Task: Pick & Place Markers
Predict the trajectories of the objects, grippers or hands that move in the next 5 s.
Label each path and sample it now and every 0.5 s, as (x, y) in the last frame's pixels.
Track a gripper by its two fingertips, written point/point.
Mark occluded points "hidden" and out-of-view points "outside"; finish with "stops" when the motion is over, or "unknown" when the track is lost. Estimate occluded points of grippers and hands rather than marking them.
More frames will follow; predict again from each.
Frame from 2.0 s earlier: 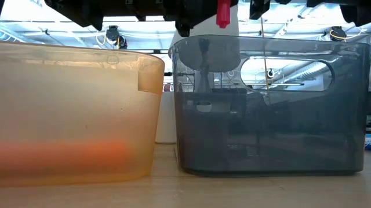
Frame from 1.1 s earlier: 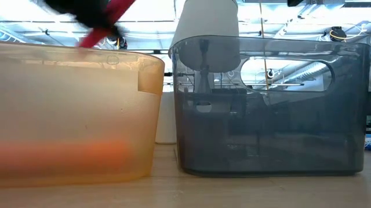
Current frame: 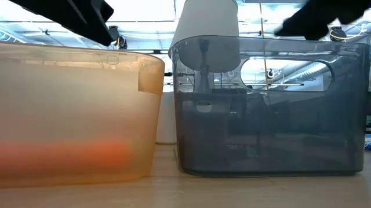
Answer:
teal marker: hidden hidden hidden hidden hidden (276, 54) (263, 15) (262, 11) (263, 9) (263, 12) (181, 14)
robot's left gripper: (111, 43)/(84, 31) (127, 52)/(111, 42) (129, 51)/(113, 41) (129, 51)/(114, 40) (130, 50)/(114, 39) (150, 30)/(138, 16) (211, 3)/outside (240, 10)/outside outside (270, 1)/outside outside
robot's right gripper: (283, 20)/(276, 31) (349, 120)/(353, 118) (349, 130)/(352, 128) (360, 148)/(363, 147) (311, 112)/(313, 112) (267, 46)/(267, 48) (250, 0)/(248, 4) outside outside outside outside

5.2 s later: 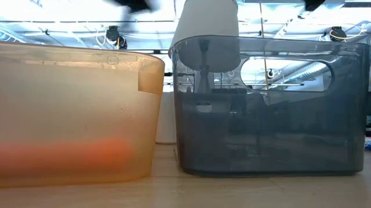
gray translucent bin: (270, 106) (270, 106) (270, 106) (270, 106) (270, 106) (270, 106) (270, 106) (270, 106) (270, 106) (270, 106) (252, 103)
orange translucent bin: (79, 114) (79, 114) (79, 114) (79, 114) (79, 114) (79, 114) (79, 114) (79, 114) (79, 114) (79, 114) (68, 113)
robot's left gripper: (157, 11)/(152, 7) (90, 67)/(69, 64) (117, 58)/(87, 53) outside (94, 9)/outside (94, 10)/outside stops
robot's right gripper: outside outside outside outside (304, 64)/(303, 72) (360, 138)/(362, 140) (340, 141)/(341, 142) (287, 107)/(285, 114) (319, 125)/(314, 129) (319, 127)/(315, 132) (309, 142)/(302, 145)

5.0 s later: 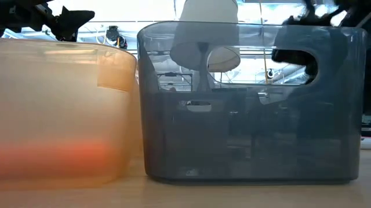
blue and white marker: hidden hidden hidden hidden hidden (252, 29) (258, 12) (259, 8) (237, 11) (152, 11) hidden
robot's left gripper: (94, 12)/outside (94, 14)/outside (94, 14)/outside (94, 14)/outside (94, 16)/outside (115, 30)/(104, 10) outside outside outside outside (129, 21)/(131, 21)
robot's right gripper: (309, 142)/(302, 145) (313, 124)/(308, 125) (312, 150)/(308, 148) (327, 169)/(326, 168) (282, 104)/(282, 104) (250, 23)/(249, 24) outside outside outside outside outside/(242, 2)

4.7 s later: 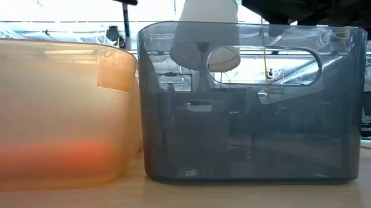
robot's left gripper: (136, 2)/(138, 2) (128, 42)/(130, 42) (171, 36)/(172, 34) (201, 63)/(204, 58) (194, 48)/(199, 34) (155, 1)/outside outside outside outside (128, 2)/outside (128, 3)/outside
robot's right gripper: outside outside/(242, 3) outside/(242, 3) outside outside outside (289, 8)/(294, 15) (264, 65)/(264, 71) (269, 104)/(277, 103) (283, 119)/(292, 117) (292, 131)/(302, 129)

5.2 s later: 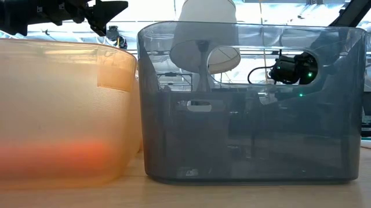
thin light blue marker: hidden hidden hidden hidden hidden (253, 61) (257, 15) (247, 13) (247, 13) (235, 20) (183, 57)
robot's left gripper: (128, 3)/outside (128, 3)/outside (128, 3)/outside (128, 3)/outside (128, 4)/outside (136, 17)/outside (171, 20)/(164, 5) outside outside outside (192, 45)/(193, 44)
robot's right gripper: (293, 135)/(302, 132) (283, 135)/(290, 135) (279, 136)/(286, 136) (281, 138)/(282, 138) (261, 110)/(261, 110) (244, 59)/(244, 60) outside outside/(237, 1) (238, 0)/(238, 1) (239, 2)/(237, 7) outside/(246, 6)

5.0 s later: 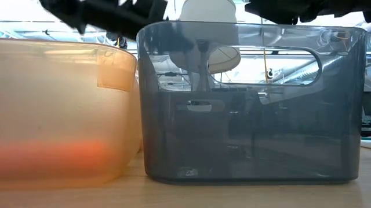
thin light blue marker: (183, 57) (177, 80) hidden hidden hidden hidden hidden hidden hidden hidden hidden
robot's left gripper: (192, 45)/(193, 44) (184, 74)/(185, 72) (184, 73)/(185, 69) (185, 72)/(186, 68) (186, 68)/(187, 64) stops
robot's right gripper: outside/(246, 6) (249, 3)/(246, 10) (249, 3)/(246, 10) (249, 8)/(247, 15) (279, 86)/(283, 86) (321, 125)/(325, 123) (319, 134)/(323, 132) (320, 137)/(324, 134) (329, 146)/(331, 144) (308, 129)/(309, 128) (268, 83)/(268, 83)

